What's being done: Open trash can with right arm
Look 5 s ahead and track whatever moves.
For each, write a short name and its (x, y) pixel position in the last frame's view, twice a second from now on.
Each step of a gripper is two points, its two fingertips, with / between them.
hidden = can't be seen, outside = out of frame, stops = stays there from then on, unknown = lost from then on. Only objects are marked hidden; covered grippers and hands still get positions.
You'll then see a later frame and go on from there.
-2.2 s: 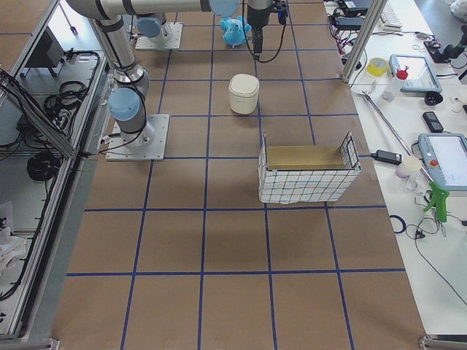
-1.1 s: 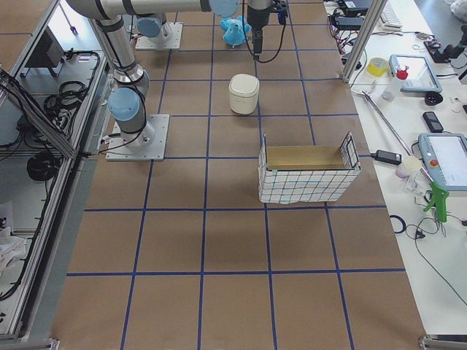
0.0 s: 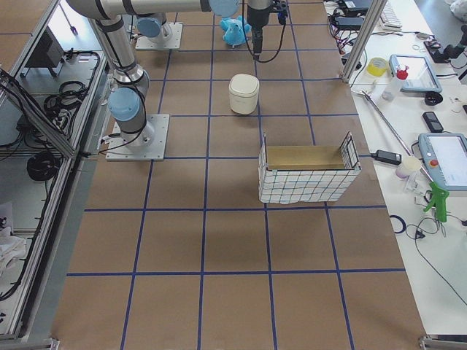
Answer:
black robot gripper: (256, 59)/(258, 59) (255, 58)/(257, 58) (254, 56)/(256, 56) (248, 63)/(249, 63) (242, 70)/(243, 70) (244, 81)/(245, 81) (244, 84)/(246, 84) (242, 87)/(244, 87) (241, 86)/(243, 86) (243, 80)/(245, 80) (246, 73)/(248, 73)

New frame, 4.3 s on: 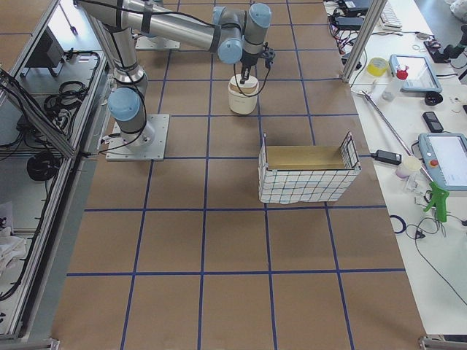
black robot gripper: (242, 82)/(244, 82) (245, 76)/(247, 76) (248, 69)/(250, 69) (252, 62)/(254, 62) (253, 63)/(255, 63) (254, 64)/(256, 64) (255, 64)/(257, 64) stops

